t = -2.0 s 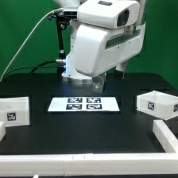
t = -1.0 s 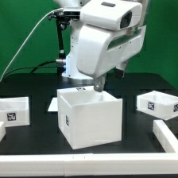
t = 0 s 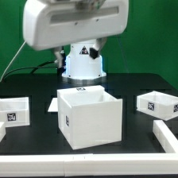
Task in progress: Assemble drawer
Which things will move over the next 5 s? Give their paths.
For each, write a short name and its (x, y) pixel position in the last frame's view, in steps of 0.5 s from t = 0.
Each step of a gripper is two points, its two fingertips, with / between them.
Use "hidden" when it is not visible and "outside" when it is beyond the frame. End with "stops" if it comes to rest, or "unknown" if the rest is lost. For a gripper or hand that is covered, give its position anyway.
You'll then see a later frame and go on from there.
gripper: (62, 65)/(90, 58) (61, 79)/(89, 73) (40, 83)/(71, 78) (32, 88)/(65, 84) (44, 93)/(77, 86) (44, 96)/(77, 88) (36, 98)/(70, 93) (23, 98)/(57, 98) (28, 100)/(61, 101) (33, 96)/(64, 95) (43, 98)/(73, 95)

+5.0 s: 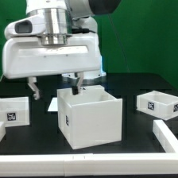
large white drawer housing: (89, 116) (89, 116) (89, 116) (89, 116) (89, 116) (89, 116) (89, 116) (96, 103) (108, 81) (107, 70) (107, 69)
gripper: (43, 98)/(73, 95) (29, 94)/(59, 96) (32, 97)/(63, 97) (43, 94)/(75, 92) (47, 109)/(76, 103) (48, 117)/(77, 111) (62, 114)/(65, 114) (69, 107)/(70, 107) (87, 94)/(88, 93) (80, 79)/(81, 79) (81, 79)/(83, 78)

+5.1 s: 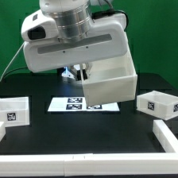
large white drawer housing: (108, 69) (93, 65) (100, 72) (107, 83) (111, 87) (119, 93) (118, 95) (120, 96) (106, 100) (92, 111) (94, 115)
gripper: (79, 78)/(80, 78) (67, 81)/(69, 81) (77, 88)/(78, 88) (82, 96)/(83, 95) (86, 99)/(87, 99) (95, 103)/(96, 103) (94, 102)/(96, 102) (94, 104)/(96, 104) (75, 106)/(76, 106) (64, 113)/(65, 114) (64, 114)/(65, 114)

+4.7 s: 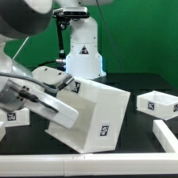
large white drawer housing: (89, 114) (98, 115) (117, 117) (128, 117) (138, 117) (147, 118) (145, 120) (145, 120) (143, 121) stops
gripper: (60, 116)/(61, 116) (72, 112)/(73, 113) (96, 116)/(97, 117) (104, 114)/(104, 115) (111, 116)/(111, 117) (125, 117)/(126, 118) (122, 114)/(126, 121) (120, 111)/(127, 126) (112, 109)/(117, 124) (100, 108)/(106, 121) (105, 107)/(113, 119)

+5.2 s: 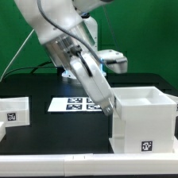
gripper: (100, 102)/(108, 111) (93, 72)/(103, 76) (98, 70)/(110, 74) (111, 62)/(128, 65) (123, 57)/(149, 59) (124, 60)/(153, 58) (128, 63)/(156, 62) (129, 68)/(153, 70) (127, 71)/(152, 71) (127, 74)/(152, 72) (132, 79)/(151, 73)

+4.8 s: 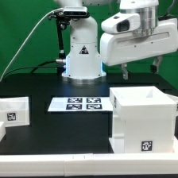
gripper: (130, 78)/(152, 72) (130, 78)/(147, 72) (148, 84)/(150, 80) (153, 84)/(144, 81) (154, 86)/(138, 84) (159, 87)/(143, 85) (158, 88)/(142, 85) outside/(170, 90) outside/(171, 87) outside outside

